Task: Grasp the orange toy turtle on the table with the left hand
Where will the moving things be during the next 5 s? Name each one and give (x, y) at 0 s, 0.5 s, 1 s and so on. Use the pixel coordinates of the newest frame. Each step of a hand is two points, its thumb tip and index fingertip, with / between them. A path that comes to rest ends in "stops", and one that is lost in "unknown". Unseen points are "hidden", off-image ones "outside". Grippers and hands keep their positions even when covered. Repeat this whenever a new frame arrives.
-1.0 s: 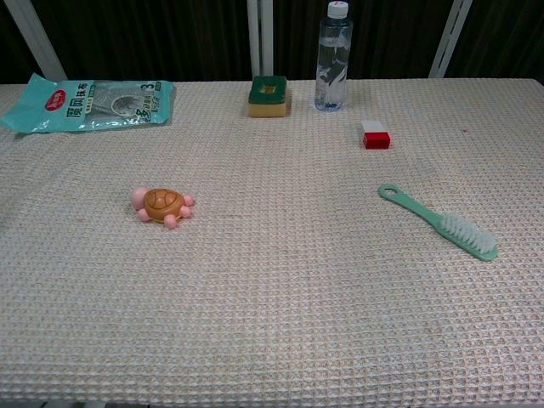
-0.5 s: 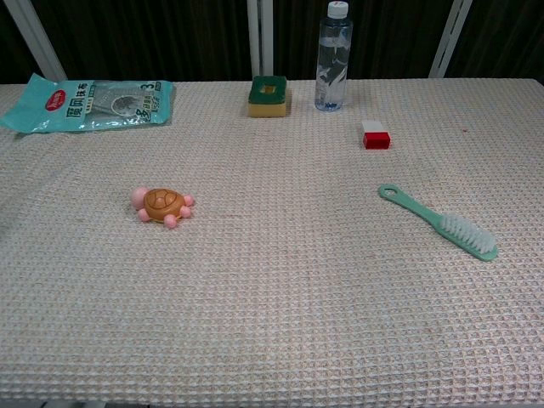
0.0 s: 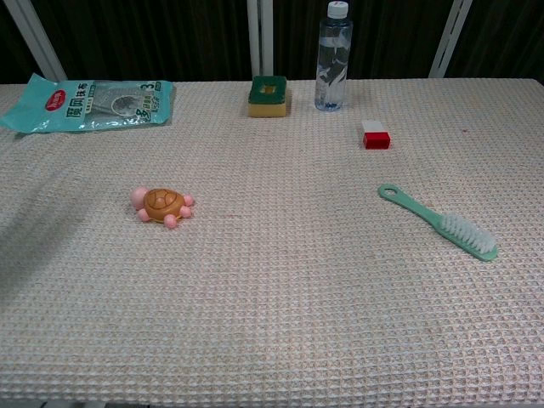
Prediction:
left robot hand: outside (91, 218)/(135, 139) (132, 220)/(166, 166) (146, 219)/(167, 186) (149, 218)/(161, 195) (146, 224)/(171, 187) (148, 227)/(177, 187) (156, 227)/(177, 197) (159, 224)/(173, 200) (157, 231)/(182, 194) (152, 229)/(177, 196)

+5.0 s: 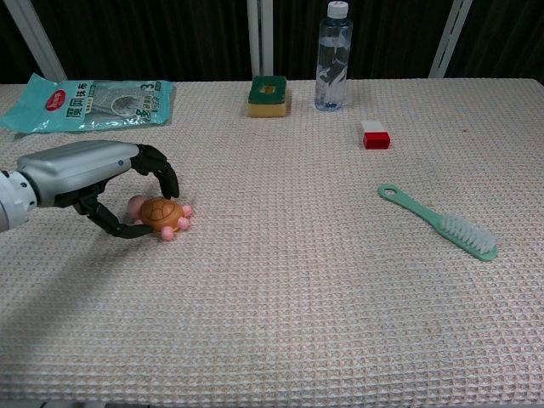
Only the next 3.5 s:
orange toy turtle: (160, 216) (150, 219) (148, 218) (155, 215) (137, 223) (133, 221) (146, 211) (128, 222)
left robot hand: (152, 229)/(177, 196) (156, 225)/(159, 209) (159, 222)/(159, 206) (152, 226)/(180, 190) (154, 223)/(149, 208) (150, 221)/(145, 207) (141, 229)/(173, 176) (149, 226)/(141, 209)

